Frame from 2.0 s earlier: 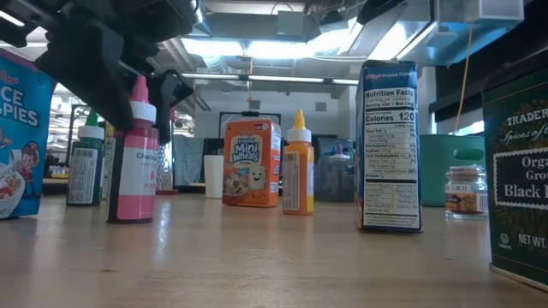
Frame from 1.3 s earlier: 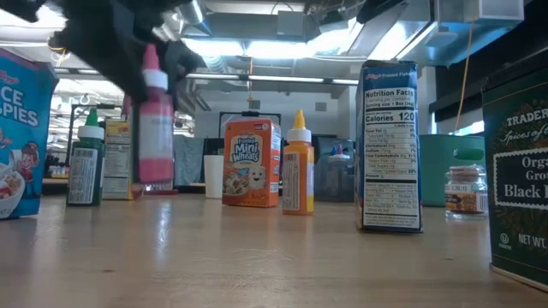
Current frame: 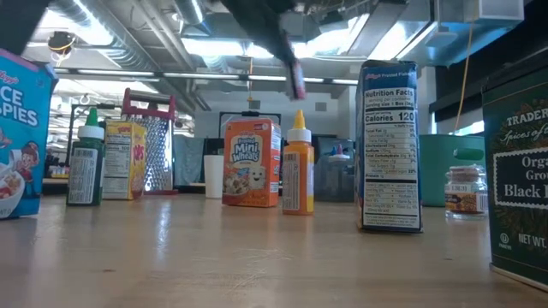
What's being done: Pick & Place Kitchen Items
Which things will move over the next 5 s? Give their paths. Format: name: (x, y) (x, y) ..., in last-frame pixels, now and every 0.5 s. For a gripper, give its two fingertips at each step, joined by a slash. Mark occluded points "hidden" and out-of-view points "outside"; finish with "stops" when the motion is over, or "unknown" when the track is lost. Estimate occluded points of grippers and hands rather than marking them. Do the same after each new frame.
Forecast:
robot's left gripper: (301, 66)/(298, 64) (303, 121)/(304, 118) (304, 144)/(306, 141) (301, 157)/(304, 155) (299, 162)/(301, 160) (298, 160)/(302, 155) (279, 100)/(283, 91) (237, 10)/outside outside outside outside
robot's right gripper: outside outside outside outside outside outside outside outside outside outside outside/(323, 2)

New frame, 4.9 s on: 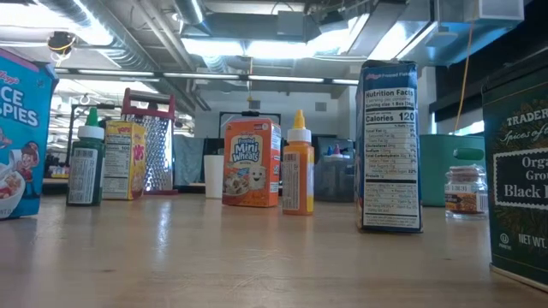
robot's right gripper: outside outside/(306, 5) outside outside outside outside outside outside stops

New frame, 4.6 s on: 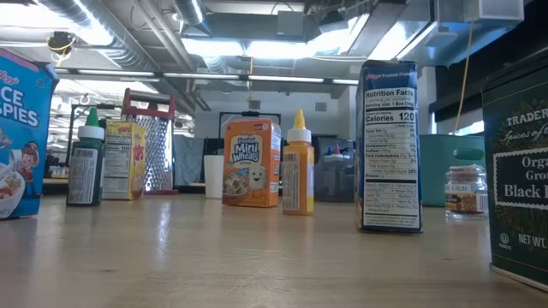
robot's left gripper: outside outside outside outside outside outside outside outside outside (216, 41)/(199, 43) (245, 66)/(235, 65)

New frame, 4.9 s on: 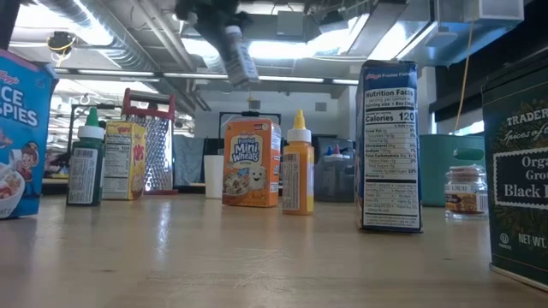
spice jar with white cap: (238, 58) (238, 90) (237, 122) (237, 141) hidden hidden hidden (219, 171) stops
white plastic bin: (231, 177) (231, 177) (231, 177) (231, 177) (231, 177) (231, 177) (224, 176) (219, 176) stops
robot's left gripper: (241, 61)/(230, 60) (242, 113)/(234, 111) (234, 140)/(231, 138) (225, 147)/(221, 146) (228, 148)/(225, 148) (224, 150)/(221, 149) (218, 164)/(215, 165) (219, 165)/(216, 165) (216, 164)/(212, 165) (216, 156)/(211, 159) (225, 105)/(222, 108)

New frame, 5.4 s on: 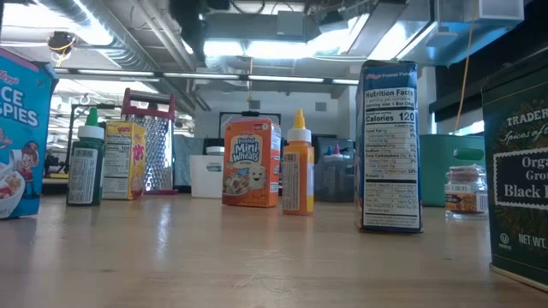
robot's left gripper: (199, 57)/(194, 45) (164, 50)/(154, 46) (162, 41)/(147, 32) (166, 29)/(154, 23) stops
robot's right gripper: outside outside/(417, 12) (425, 10)/(406, 33) (427, 27)/(418, 46) (452, 9)/(445, 36) outside outside outside (544, 26)/outside outside outside

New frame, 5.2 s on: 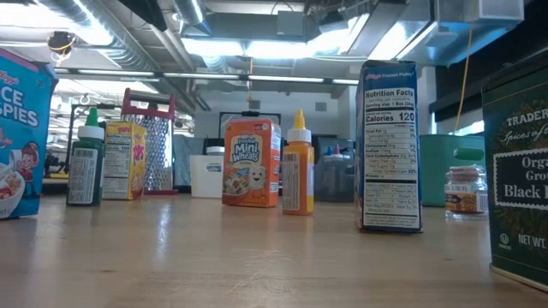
paprika tin: hidden hidden hidden hidden hidden hidden hidden (459, 2) (386, 7) (341, 12) (328, 18)
robot's left gripper: (165, 30)/(153, 23) (165, 30)/(153, 24) (165, 30)/(153, 24) (165, 30)/(153, 24) (165, 30)/(153, 24) (165, 30)/(153, 23) outside outside outside outside outside
robot's right gripper: outside outside outside outside outside outside outside outside outside outside/(368, 13) (359, 3)/(350, 15)

